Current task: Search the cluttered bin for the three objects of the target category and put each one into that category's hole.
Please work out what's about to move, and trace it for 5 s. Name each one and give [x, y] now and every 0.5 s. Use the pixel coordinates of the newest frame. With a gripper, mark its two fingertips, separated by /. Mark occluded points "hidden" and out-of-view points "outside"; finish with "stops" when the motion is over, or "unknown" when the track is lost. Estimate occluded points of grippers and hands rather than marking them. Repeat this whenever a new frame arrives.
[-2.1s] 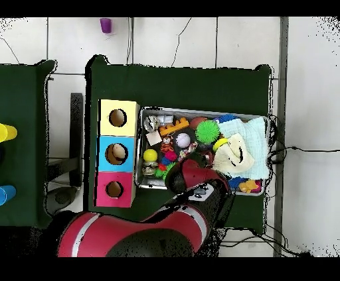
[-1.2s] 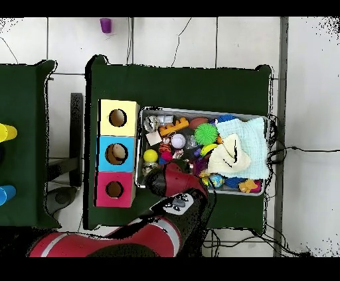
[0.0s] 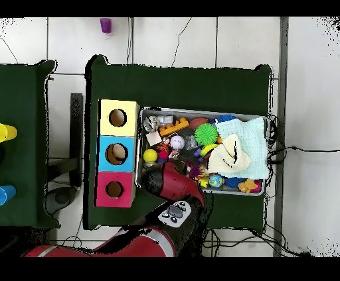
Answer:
gripper: [185, 162]/[194, 164] [185, 159]/[194, 161] [184, 153]/[193, 155] [180, 146]/[190, 147] [182, 141]/[191, 142] [189, 145]/[198, 146] [190, 144]/[199, 144] [192, 146]/[201, 146] [206, 151]/[216, 151] [201, 150]/[210, 149] [187, 152]/[196, 149]

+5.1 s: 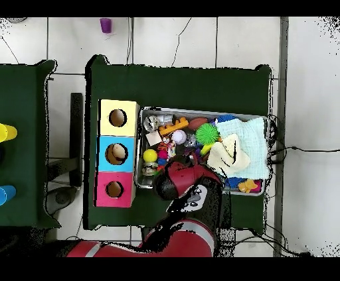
gripper: [186, 152]/[194, 149] [181, 152]/[189, 149] [179, 146]/[187, 143] [177, 145]/[185, 142] [175, 143]/[183, 139] [177, 141]/[185, 137] [183, 136]/[191, 131] [191, 131]/[199, 126] [194, 127]/[201, 122] [194, 125]/[202, 121] [193, 131]/[202, 128]

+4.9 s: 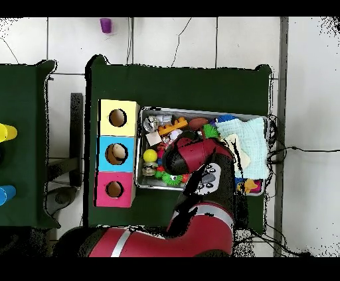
green spiky ball: [209, 135] [208, 135] [208, 135] [208, 135] [206, 136] [203, 137] [202, 138] [202, 139] [202, 140] stops
gripper: [194, 129]/[202, 126] [193, 135]/[202, 132] [193, 135]/[201, 132] [193, 134]/[202, 131] [191, 134]/[200, 132] [187, 136]/[196, 136] [188, 136]/[197, 139] [188, 135]/[196, 139] [188, 135]/[196, 140] [186, 140]/[195, 142] [182, 145]/[192, 145]

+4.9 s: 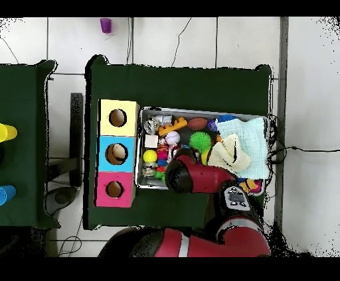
clear plastic gem-like toy: [182, 150] [182, 152] [182, 152] [182, 153] [181, 153] [180, 154] [180, 153] [179, 152] [177, 153] [175, 154] [175, 157]
gripper: [183, 144]/[192, 145] [181, 147]/[190, 146] [180, 147]/[190, 146] [180, 147]/[189, 146] [179, 147]/[188, 146] [178, 151]/[188, 151] [176, 157]/[186, 157] [174, 158]/[184, 158] [174, 159]/[179, 159] [175, 159]/[176, 159] [175, 161]/[176, 161]

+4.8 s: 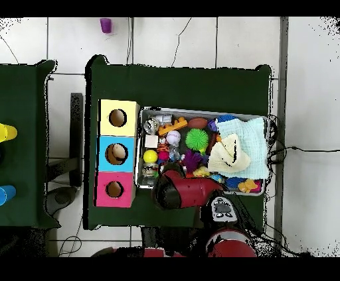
clear plastic gem-like toy: [175, 154] [175, 161] [173, 172] [172, 171] [158, 179] [145, 184] [136, 186] [131, 187] [140, 183] [154, 174] [159, 165]
gripper: [175, 159]/[176, 159] [175, 169]/[176, 169] [174, 182]/[174, 182] [170, 181]/[171, 181] [157, 187]/[158, 187] [139, 192]/[139, 192] [132, 192]/[132, 192] [123, 190]/[123, 190] [113, 182]/[113, 182] [104, 175]/[104, 175] [106, 174]/[106, 174]

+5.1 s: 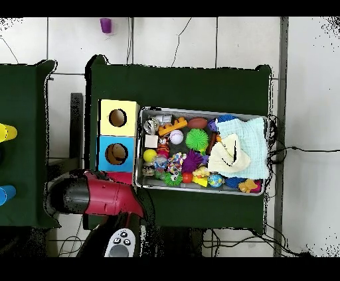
gripper: [107, 174]/[107, 174] [126, 170]/[126, 170] [134, 168]/[144, 172] [135, 167]/[145, 171] [137, 165]/[147, 168] [137, 165]/[148, 167] [138, 164]/[149, 166] [155, 157]/[165, 159] [166, 156]/[176, 158] stops

